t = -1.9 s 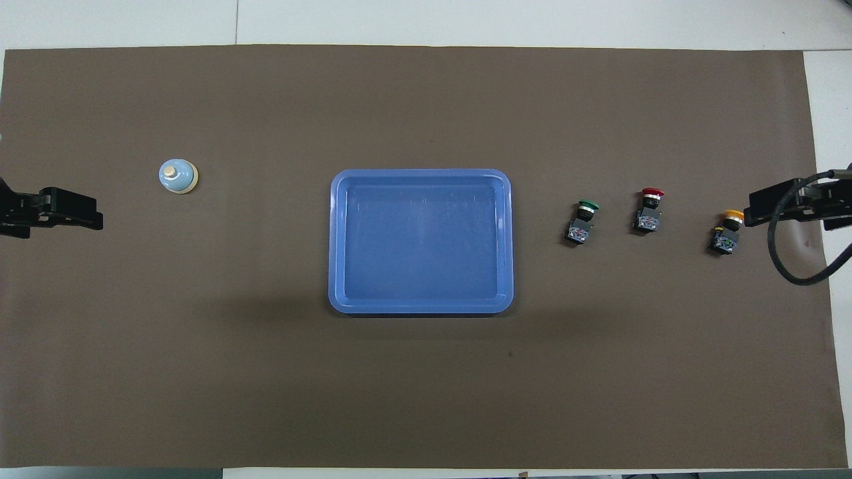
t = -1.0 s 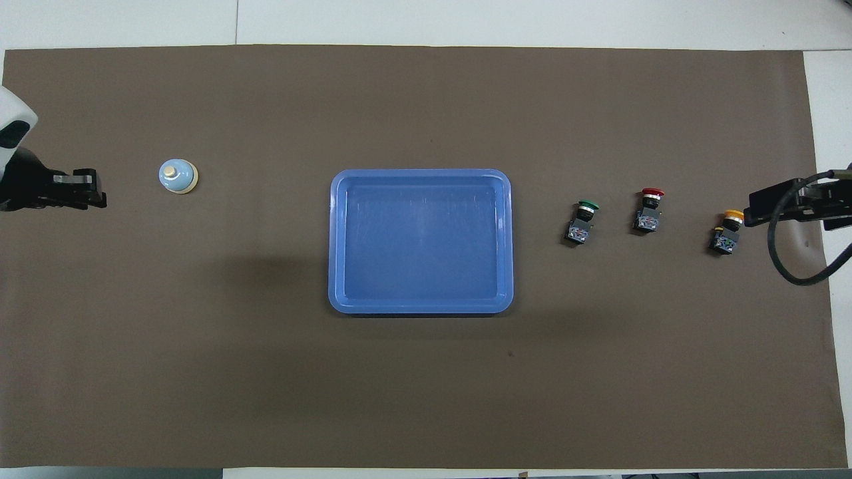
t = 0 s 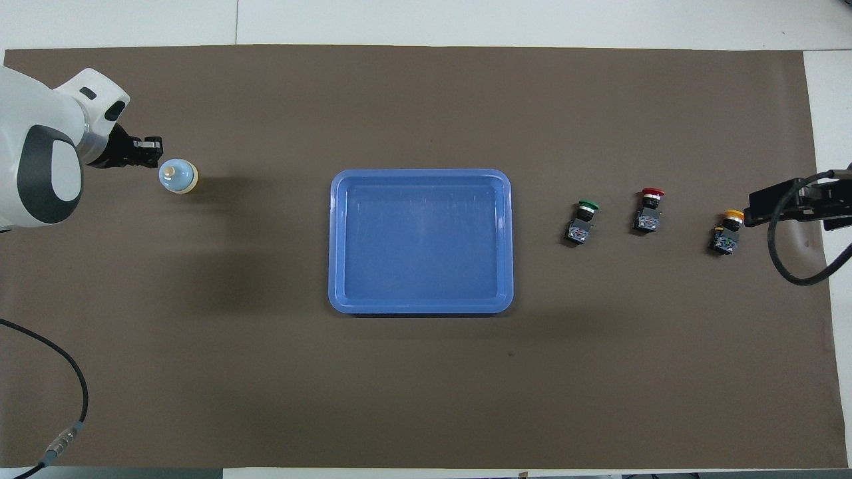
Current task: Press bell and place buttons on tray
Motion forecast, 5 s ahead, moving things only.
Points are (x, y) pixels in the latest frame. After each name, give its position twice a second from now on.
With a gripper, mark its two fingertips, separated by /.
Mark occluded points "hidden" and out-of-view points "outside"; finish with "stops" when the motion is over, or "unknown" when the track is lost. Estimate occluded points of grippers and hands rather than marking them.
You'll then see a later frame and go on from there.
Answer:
green-capped push button: (582, 222) (582, 222) (582, 222) (582, 222) (582, 222) (582, 222) (582, 222) (582, 222) (582, 222) (569, 221) (517, 223)
robot's left gripper: (150, 161)/(149, 161) (160, 163)/(160, 163) (160, 165)/(158, 165) (120, 167)/(69, 174) (65, 200)/outside (80, 218)/(8, 227) (90, 227)/(19, 235) (88, 228)/(17, 236) stops
robot's right gripper: (826, 221)/(750, 218) (826, 221)/(750, 218) (826, 221)/(750, 218) (828, 221)/(753, 218) (827, 221)/(752, 218) (700, 210)/(638, 204) (612, 216)/(564, 205) (605, 228)/(560, 217) (595, 230)/(558, 221) (586, 227)/(566, 221) (547, 214)/(523, 209)

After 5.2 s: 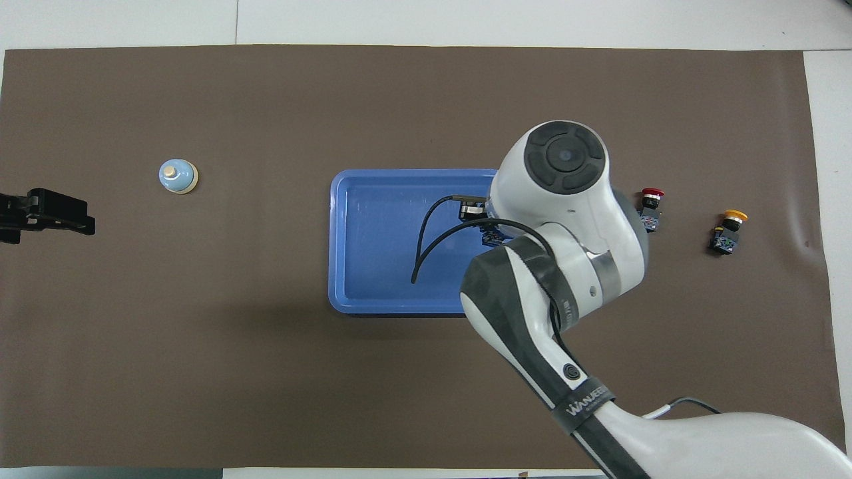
green-capped push button: (497, 224) (467, 239) (467, 243) (467, 243) (467, 243) (467, 243) (467, 243) (467, 243) (467, 243) hidden hidden
red-capped push button: (650, 210) (650, 210) (650, 210) hidden (650, 210) (650, 210) (648, 210) (634, 205) (586, 184) hidden hidden
robot's right gripper: (507, 231)/(483, 227) (478, 245)/(457, 242) (479, 250)/(452, 245) (548, 220)/(498, 201) (673, 193)/(621, 176) (679, 207)/(633, 194) (658, 212)/(621, 202) (648, 208)/(629, 203) (585, 185)/(562, 181) (449, 222)/(428, 217) (434, 236)/(415, 231)

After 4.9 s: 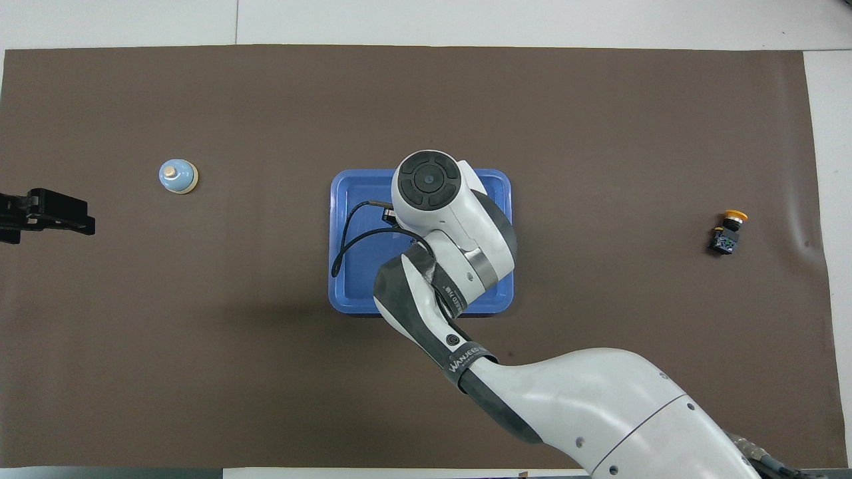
yellow-capped push button: (728, 232) (728, 232) (728, 232) (728, 232) (728, 232) (723, 229) (717, 225) (702, 205) (559, 185) hidden hidden
robot's right gripper: (433, 232)/(413, 228) (439, 247)/(407, 237) (545, 208)/(492, 185) (707, 181)/(652, 159) (756, 218)/(710, 196) (740, 235)/(698, 213) (720, 232)/(700, 222) (710, 205)/(688, 197) (557, 200)/(533, 193) (414, 237)/(392, 232) (387, 257)/(367, 254)

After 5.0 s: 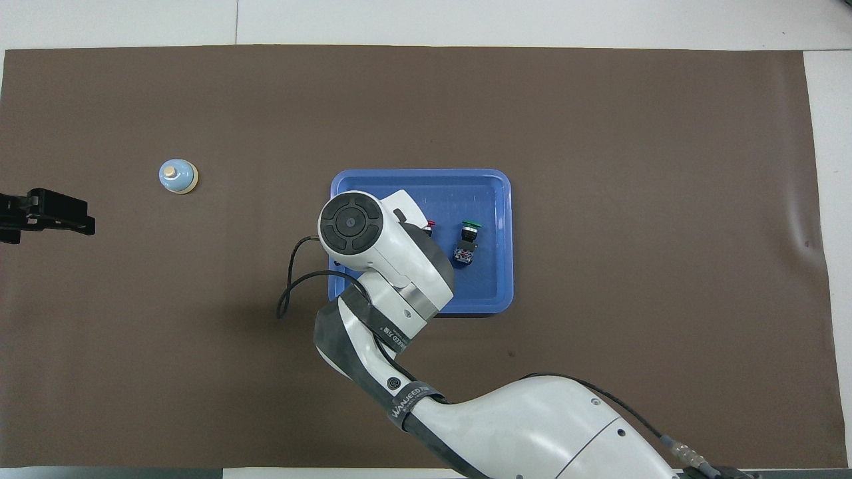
robot's left gripper: (83, 228)/(12, 237) (83, 228)/(12, 237) (83, 228)/(12, 237) (84, 228)/(12, 237) (91, 217)/(39, 222) (127, 173)/(126, 173) (147, 157)/(147, 157) (164, 163)/(164, 163) (164, 164)/(164, 164) (96, 176)/(92, 177) (67, 224)/(14, 234)
robot's right gripper: (388, 256)/(367, 253) (391, 261)/(363, 258) (416, 248)/(368, 238) (582, 172)/(523, 155) (759, 164)/(688, 159) outside/(774, 207) (844, 219)/(765, 215) stops

